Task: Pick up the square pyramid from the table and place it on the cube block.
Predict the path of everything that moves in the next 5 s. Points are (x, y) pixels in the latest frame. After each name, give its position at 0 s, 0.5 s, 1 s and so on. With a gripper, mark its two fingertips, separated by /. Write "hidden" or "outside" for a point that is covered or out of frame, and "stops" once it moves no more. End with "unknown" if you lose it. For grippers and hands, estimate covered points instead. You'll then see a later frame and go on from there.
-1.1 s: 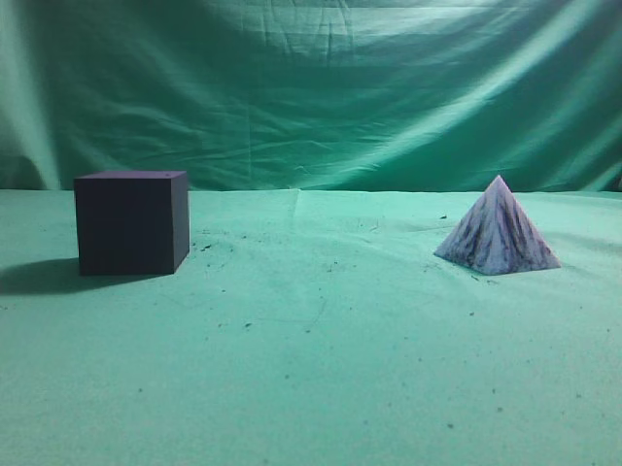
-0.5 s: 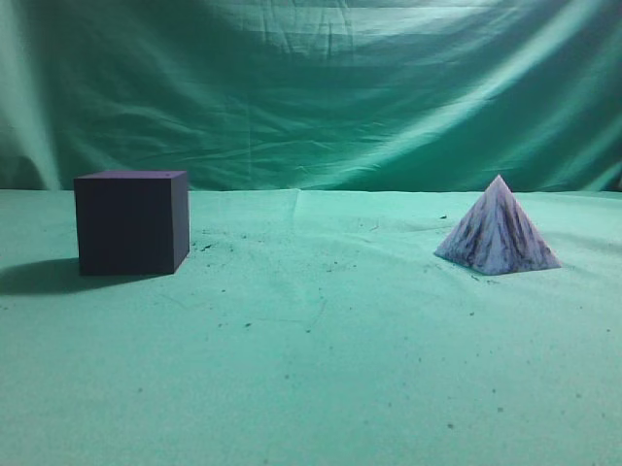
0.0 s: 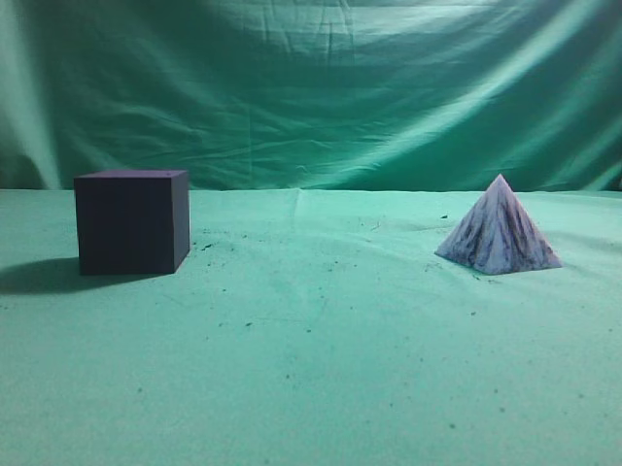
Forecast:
marbled square pyramid: (499, 233) (499, 233) (499, 233) (499, 233) (499, 233) (496, 228) (491, 220) (383, 17) (191, 26) (143, 124) (142, 131)
black robot gripper: outside outside (488, 78)/(542, 87) (462, 153)/(555, 149) (445, 245)/(556, 232) (451, 264)/(543, 252) (460, 251)/(533, 241) (345, 45)/(422, 39) (148, 45)/(238, 50) (98, 151)/(186, 152) outside

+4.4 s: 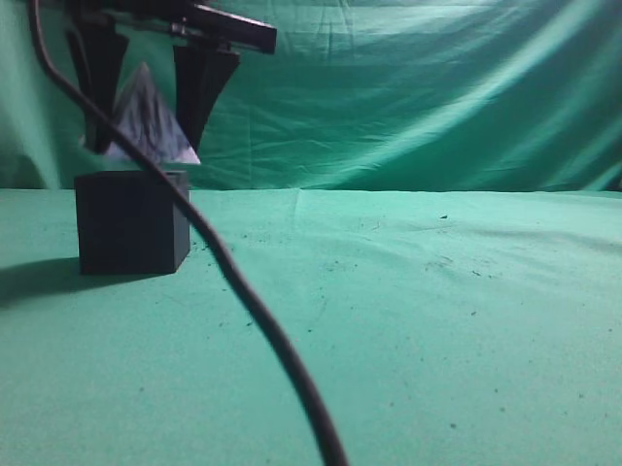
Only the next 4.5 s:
marbled square pyramid: (143, 122) (142, 130) (141, 137) stops

